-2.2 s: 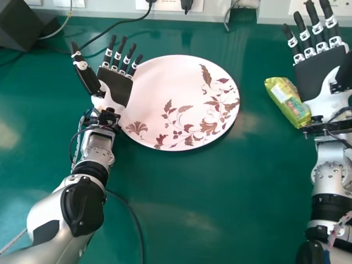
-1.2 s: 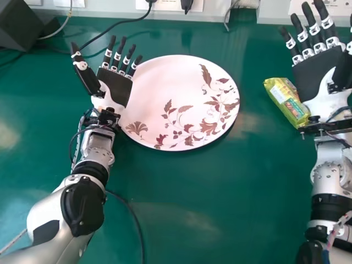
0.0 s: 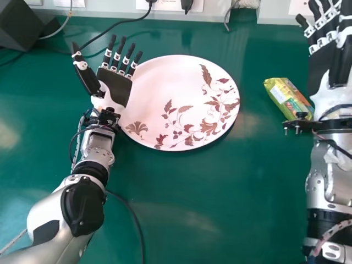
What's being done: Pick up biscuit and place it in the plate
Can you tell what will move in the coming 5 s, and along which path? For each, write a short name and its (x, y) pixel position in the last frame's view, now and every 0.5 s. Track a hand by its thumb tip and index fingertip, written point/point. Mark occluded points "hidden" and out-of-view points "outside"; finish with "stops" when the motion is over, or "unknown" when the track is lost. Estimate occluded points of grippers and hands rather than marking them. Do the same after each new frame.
right robot hand: (347, 0)/(334, 0) (344, 0)/(340, 0) (331, 0)/(341, 0) (317, 0)/(342, 0) (306, 1)/(342, 0) (293, 10)/(337, 0) (278, 23)/(328, 0) (266, 33)/(314, 2) (261, 42)/(301, 8) (261, 47)/(297, 13) (259, 53)/(291, 22)

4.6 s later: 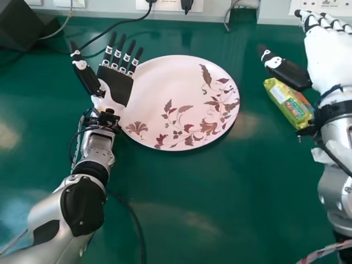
black power adapter with cable: hidden hidden hidden hidden hidden (19, 173) (23, 171) (28, 170) (35, 169) (31, 171) hidden
right robot hand: (261, 47)/(296, 13) (259, 55)/(290, 25) (257, 65)/(285, 39) (256, 74)/(283, 51) (258, 80)/(283, 61) (263, 84)/(287, 67) (264, 91)/(289, 74) (263, 95)/(288, 78) (265, 96)/(288, 78) (269, 99)/(291, 82) (274, 103)/(295, 87)
human hand: outside outside outside outside (6, 107)/(25, 111) (8, 143)/(44, 142) outside outside outside (11, 140)/(25, 150) (11, 133)/(25, 146)

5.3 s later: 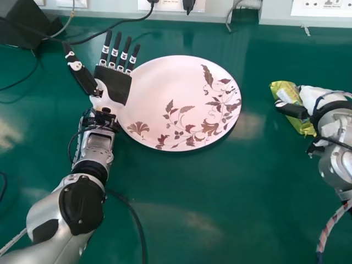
yellow biscuit packet: (295, 107) (297, 108) (300, 109) (301, 109) (300, 109) (300, 108) (299, 105) (298, 102) (297, 98) (297, 95) (298, 91)
right robot hand: (277, 104)/(297, 89) (280, 105)/(300, 90) (283, 106)/(303, 90) (284, 105)/(305, 90) (284, 103)/(305, 89) (283, 100)/(305, 88) (283, 96)/(305, 85) (283, 91)/(306, 81) (282, 86)/(306, 77) (282, 82)/(307, 73) (283, 77)/(309, 69)

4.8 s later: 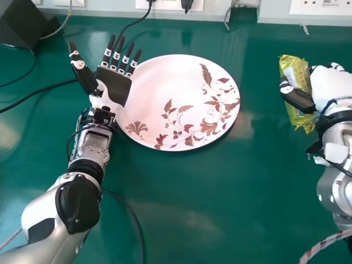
yellow biscuit packet: (299, 93) (298, 88) (298, 84) (298, 80) (293, 75) (284, 70) (279, 66) (272, 61) (261, 56) (252, 53) (243, 54)
right robot hand: (284, 79)/(309, 71) (283, 74)/(309, 66) (282, 71)/(310, 61) (282, 67)/(310, 57) (277, 62)/(305, 50) (268, 57)/(297, 45) (264, 53)/(293, 40) (257, 49)/(287, 35) (246, 45)/(277, 29) (236, 43)/(267, 26) (228, 45)/(257, 27)

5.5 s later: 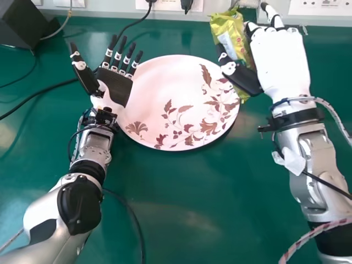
yellow biscuit packet: (234, 56) (228, 58) (222, 63) (214, 70) (211, 75) (210, 85) (206, 92) (203, 97) (201, 97) stops
left robot hand: (73, 44)/(114, 36) (73, 44)/(115, 36) (75, 43)/(117, 36) (76, 43)/(118, 36) (76, 43)/(118, 36) (76, 43)/(118, 35) (77, 43)/(119, 35) (78, 42)/(120, 35) (79, 43)/(121, 36) (82, 44)/(122, 37) (82, 43)/(122, 36)
right robot hand: (219, 46)/(246, 28) (215, 50)/(240, 31) (209, 56)/(232, 37) (200, 65)/(219, 44) (197, 72)/(215, 52) (195, 82)/(211, 62) (191, 89)/(205, 70) (187, 95)/(201, 76) (185, 95)/(198, 76) (184, 94)/(196, 74) (184, 93)/(196, 74)
human hand: outside outside (2, 122)/(15, 133) (0, 84)/(3, 86) (4, 88)/(15, 97) outside outside outside outside outside outside

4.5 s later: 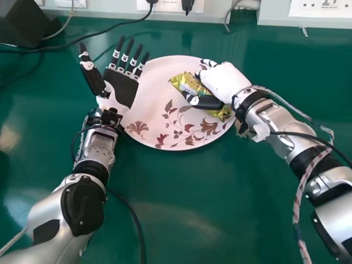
right robot hand: (184, 94)/(196, 74) (184, 93)/(196, 74) (179, 101)/(187, 71) (181, 106)/(188, 73) (178, 103)/(185, 66) (178, 98)/(186, 60) (180, 92)/(189, 51) (183, 87)/(193, 44) (186, 82)/(197, 36) (191, 75)/(203, 23) (199, 70)/(216, 15)

